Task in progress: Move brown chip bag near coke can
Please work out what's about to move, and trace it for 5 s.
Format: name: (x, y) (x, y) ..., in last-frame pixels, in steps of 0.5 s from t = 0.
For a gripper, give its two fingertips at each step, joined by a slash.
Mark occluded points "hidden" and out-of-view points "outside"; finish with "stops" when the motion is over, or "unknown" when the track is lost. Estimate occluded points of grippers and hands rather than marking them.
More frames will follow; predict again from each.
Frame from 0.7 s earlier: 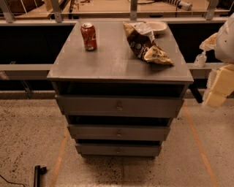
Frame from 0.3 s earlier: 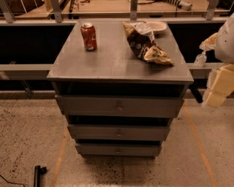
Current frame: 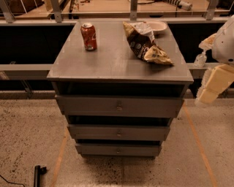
brown chip bag: (145, 44) (145, 44) (145, 44) (145, 44) (145, 44) (145, 44) (145, 44) (143, 44) (136, 43) (126, 44) (120, 43)
robot gripper: (199, 104)/(200, 46) (178, 92)/(193, 45) (165, 81)/(189, 44) (159, 74)/(186, 44) (155, 73)/(181, 44) (146, 67)/(171, 41) (139, 63)/(162, 41) (136, 61)/(153, 43) (137, 57)/(146, 49) (133, 54)/(139, 48) (128, 50)/(133, 44)

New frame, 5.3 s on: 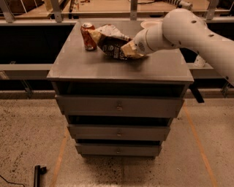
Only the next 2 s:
robot gripper: (122, 49)/(128, 43) (118, 50)/(125, 44) (119, 50)/(130, 40) (123, 50)/(140, 35) (126, 51)/(150, 30)

